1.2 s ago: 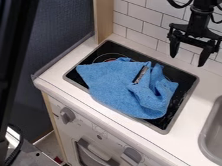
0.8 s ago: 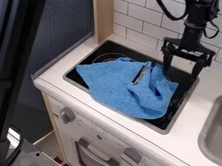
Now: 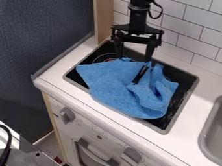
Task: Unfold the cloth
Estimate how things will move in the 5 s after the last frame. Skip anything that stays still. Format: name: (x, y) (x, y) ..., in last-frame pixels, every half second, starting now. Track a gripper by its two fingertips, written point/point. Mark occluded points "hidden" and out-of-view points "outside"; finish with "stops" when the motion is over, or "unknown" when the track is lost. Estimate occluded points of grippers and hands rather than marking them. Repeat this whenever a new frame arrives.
blue cloth: (128, 87) (128, 87) (128, 87) (128, 87) (128, 87) (127, 87) (128, 89) (129, 91) (130, 93) (130, 95) (128, 100)
black robot gripper: (119, 58)/(147, 62) (121, 62)/(149, 64) (126, 68)/(152, 69) (131, 73)/(148, 74) (133, 67)/(141, 68) (127, 60)/(131, 61) (121, 67)/(125, 67) (116, 77)/(121, 77) (112, 87)/(116, 87) (120, 94)/(125, 93) (120, 96)/(133, 93)

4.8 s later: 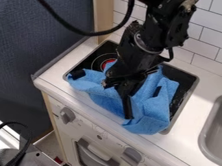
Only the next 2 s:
blue cloth: (130, 97) (125, 103) stops
black robot gripper: (124, 98)/(129, 97) (116, 92)/(140, 88) (117, 77)/(148, 76) (125, 58)/(153, 62) (125, 56)/(153, 58)

